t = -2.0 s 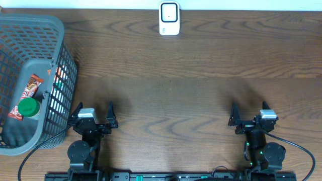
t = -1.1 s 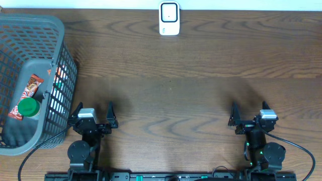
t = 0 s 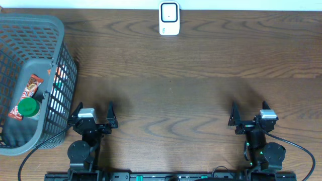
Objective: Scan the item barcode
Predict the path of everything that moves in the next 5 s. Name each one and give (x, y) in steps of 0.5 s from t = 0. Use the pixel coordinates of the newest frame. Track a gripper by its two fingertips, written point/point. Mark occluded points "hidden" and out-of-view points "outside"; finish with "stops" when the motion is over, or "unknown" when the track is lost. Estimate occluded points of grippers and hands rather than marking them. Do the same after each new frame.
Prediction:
robot's left gripper: (83, 104)/(110, 102) (78, 104)/(105, 101) (103, 100)/(128, 108) (97, 77)/(125, 82) (11, 70)/(47, 51) outside/(9, 76) (12, 115)/(26, 91) (23, 120)/(35, 98) (23, 119)/(35, 96) (29, 119)/(37, 103) (24, 116)/(31, 101)

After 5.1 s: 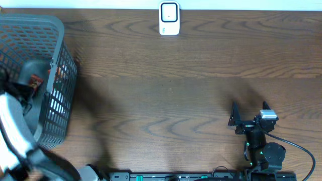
green-lidded jar: hidden (39, 74) (116, 74) (170, 82) (184, 76) stops
robot's left gripper: (18, 110)/(24, 94) (32, 84)/(44, 69) (109, 66)/(127, 67) (150, 82)/(162, 90) (150, 74)/(163, 83) (149, 71)/(166, 82) (148, 70)/(167, 81) (155, 74)/(173, 85) (135, 56)/(159, 67) outside/(13, 61) (18, 96)/(40, 78)

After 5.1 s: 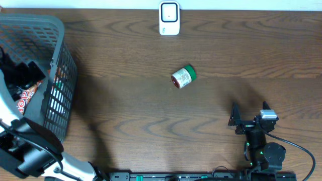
white and green box: (57, 97) (57, 97) (57, 97) (56, 96) (53, 94) (48, 70) (98, 60) (142, 79) (146, 92) (141, 97) (140, 98)
robot's left gripper: (23, 95)/(46, 79) (43, 101)/(63, 91) (47, 100)/(70, 95) (49, 99)/(62, 96) (50, 99)/(60, 96) (25, 70)/(36, 66) (102, 53)/(113, 60) (147, 72)/(155, 75) (137, 91)/(145, 96) (131, 80)/(150, 92) outside/(34, 34)

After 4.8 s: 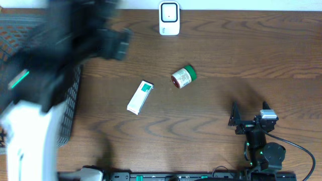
red candy bar: hidden (30, 98) (30, 98) (30, 98) (30, 98) (31, 84) (33, 62) (34, 40) (137, 84) (148, 104) (152, 108)
robot's left gripper: (89, 18)/(124, 32) outside (6, 95)/(31, 79) (10, 91)/(37, 84) (20, 95)/(45, 89) (31, 91)/(38, 89) (24, 87)/(25, 87) (41, 46)/(42, 46) (150, 79)/(151, 79) (155, 98)/(162, 101) (139, 55)/(162, 67)

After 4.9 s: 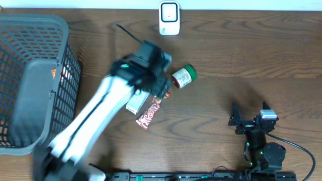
small orange box: (61, 74) (61, 74) hidden hidden hidden hidden (16, 39) (60, 56) (133, 84) (186, 106) (199, 115)
robot's left gripper: (149, 74)/(167, 84) outside/(26, 55) (26, 80)/(42, 56) (61, 92)/(63, 70) (62, 82)/(61, 70) (60, 77)/(60, 76) (24, 61)/(24, 60) (84, 59)/(85, 58) (156, 83)/(157, 83) (184, 106)/(185, 106) (183, 106)/(189, 94)

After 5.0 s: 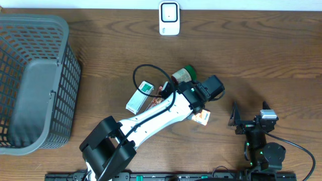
robot's left gripper: (183, 106)/(189, 94) (148, 44)/(175, 35) (32, 13)/(74, 7) (18, 63)/(64, 60) (0, 85)/(43, 74) (3, 85)/(45, 74) (11, 84)/(51, 74) (16, 83)/(54, 73) (20, 78)/(57, 69) stops
robot's right gripper: (235, 102)/(262, 102) (235, 102)/(262, 102) (235, 102)/(262, 102) (235, 102)/(262, 102) (231, 102)/(257, 100) (237, 111)/(258, 117) (221, 87)/(238, 91) (195, 83)/(216, 92) (186, 94)/(208, 107) (186, 101)/(209, 111) (188, 113)/(210, 123)

